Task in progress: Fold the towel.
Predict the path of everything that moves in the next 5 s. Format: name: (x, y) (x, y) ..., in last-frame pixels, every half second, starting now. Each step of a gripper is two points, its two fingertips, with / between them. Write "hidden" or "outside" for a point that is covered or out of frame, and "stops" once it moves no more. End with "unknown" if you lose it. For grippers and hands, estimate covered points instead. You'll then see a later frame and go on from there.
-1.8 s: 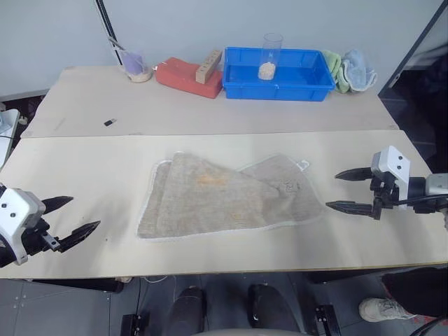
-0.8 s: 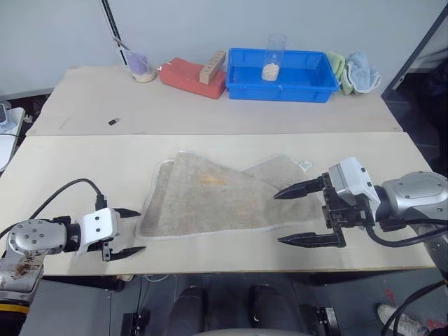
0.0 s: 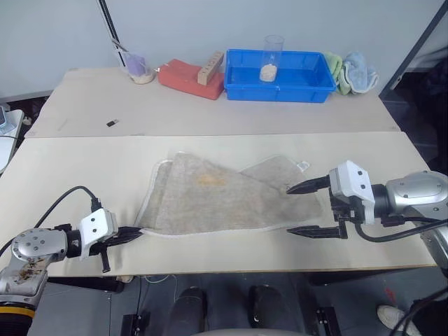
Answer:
beige towel: (225, 197) (225, 196) (223, 196) (221, 171) (225, 117) (225, 166) (223, 197) (224, 192) stops
left gripper: (142, 228)/(143, 233) (140, 227)/(142, 232) (138, 226)/(140, 231) (135, 153)/(137, 158) (112, 100)/(113, 104) (112, 188)/(113, 192) (124, 209)/(126, 212) (133, 174)/(135, 178) (141, 161)/(149, 179) (163, 156)/(171, 188) (205, 171)/(205, 209)
right gripper: (286, 192)/(286, 230) (301, 208)/(303, 233) (308, 210)/(307, 220) (315, 151)/(314, 155) (337, 91)/(336, 95) (334, 177)/(331, 181) (320, 204)/(317, 208) (313, 176)/(310, 180) (329, 162)/(314, 173) (336, 161)/(313, 174) (320, 187)/(302, 193)

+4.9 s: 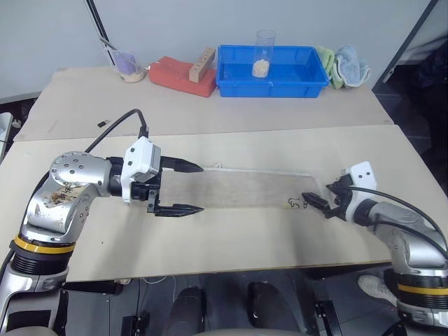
beige towel: (225, 189) (223, 189) (204, 186) (207, 186) (208, 185) (209, 184) (209, 184) (211, 183) (229, 182) (242, 182) (240, 182)
left gripper: (204, 170)/(204, 209) (207, 172)/(206, 211) (202, 169)/(204, 209) (190, 167)/(195, 206) (167, 175)/(182, 199) (139, 193)/(162, 193) (151, 196)/(156, 194) (146, 191)/(150, 192) (215, 179)/(221, 186) (271, 167)/(284, 188) (235, 163)/(245, 195)
right gripper: (326, 186)/(302, 194) (307, 188)/(304, 190) (270, 170)/(267, 173) (233, 183)/(229, 185) (228, 173)/(220, 186) (236, 153)/(226, 185) (240, 161)/(238, 196) (250, 157)/(249, 192) (280, 170)/(275, 203) (305, 178)/(296, 211) (282, 177)/(276, 197)

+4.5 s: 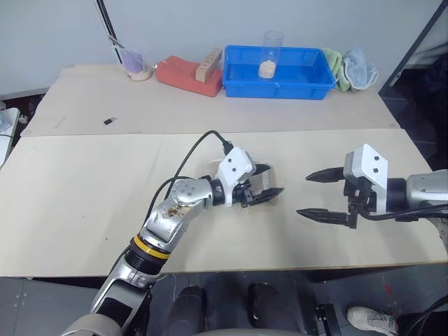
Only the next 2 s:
beige towel: (242, 182) (240, 182) (239, 182) (251, 172) (279, 149)
left gripper: (271, 167)/(284, 188) (235, 163)/(245, 195) (199, 160)/(207, 201) (186, 150)/(194, 194) (189, 135)/(201, 178)
right gripper: (305, 178)/(296, 211) (282, 177)/(276, 197) (260, 176)/(256, 183) (266, 165)/(262, 166) (298, 144)/(294, 146)

